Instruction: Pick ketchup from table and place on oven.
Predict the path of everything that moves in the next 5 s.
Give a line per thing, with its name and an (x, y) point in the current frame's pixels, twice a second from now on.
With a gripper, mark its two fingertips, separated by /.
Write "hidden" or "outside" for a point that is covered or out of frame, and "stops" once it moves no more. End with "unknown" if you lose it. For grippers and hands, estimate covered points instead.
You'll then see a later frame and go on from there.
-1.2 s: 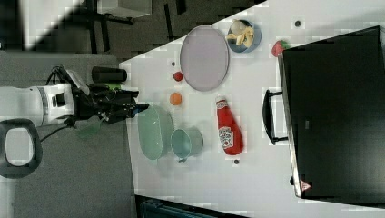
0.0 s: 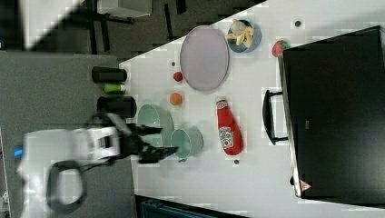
red ketchup bottle: (229, 127) (229, 127) (229, 127) (228, 123) (223, 120) (199, 121) (176, 121) (198, 114) (234, 104) (270, 95) (305, 90)
robot gripper: (162, 130)/(178, 149) (194, 134)/(205, 142) (217, 135)/(225, 136) (221, 135)/(231, 135) (220, 135)/(232, 136) (196, 139)/(209, 139) (171, 142)/(187, 143) (189, 137)/(207, 140) (221, 128)/(240, 134) (253, 120)/(272, 129) (282, 109)/(302, 125)

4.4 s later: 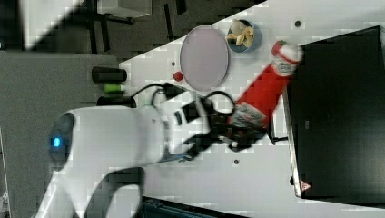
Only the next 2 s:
red ketchup bottle: (263, 96) (298, 91) (324, 87) stops
robot gripper: (247, 122)/(266, 130) (276, 111)/(296, 126) (299, 103)/(318, 121) (299, 99)/(318, 116) (299, 96)/(318, 113)

